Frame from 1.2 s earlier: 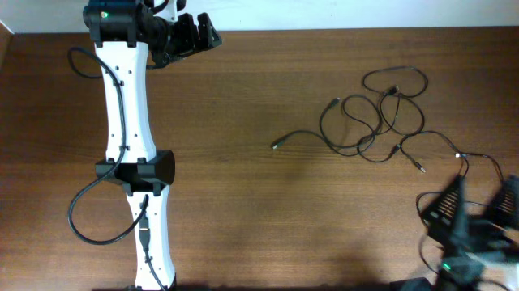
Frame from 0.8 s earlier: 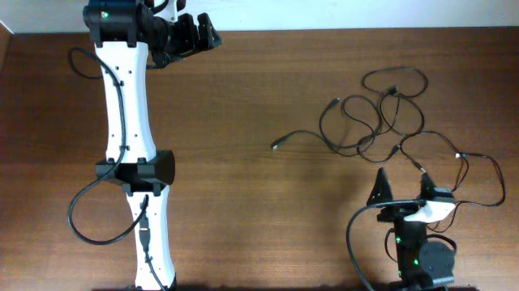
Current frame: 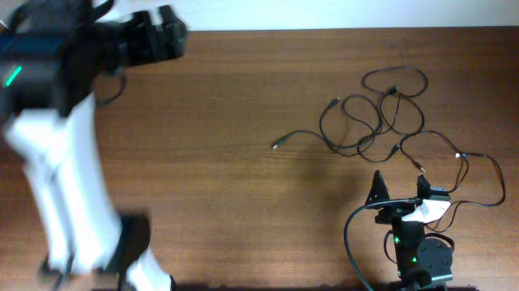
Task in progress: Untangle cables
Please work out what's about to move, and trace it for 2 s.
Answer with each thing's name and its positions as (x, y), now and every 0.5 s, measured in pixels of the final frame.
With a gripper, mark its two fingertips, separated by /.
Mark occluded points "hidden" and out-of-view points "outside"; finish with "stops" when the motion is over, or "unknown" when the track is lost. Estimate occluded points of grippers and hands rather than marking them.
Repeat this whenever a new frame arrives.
robot's left gripper: (137, 41)/(185, 30) (136, 105)/(182, 104) (150, 173)/(192, 174) (147, 178)/(189, 178) (147, 178)/(189, 178)

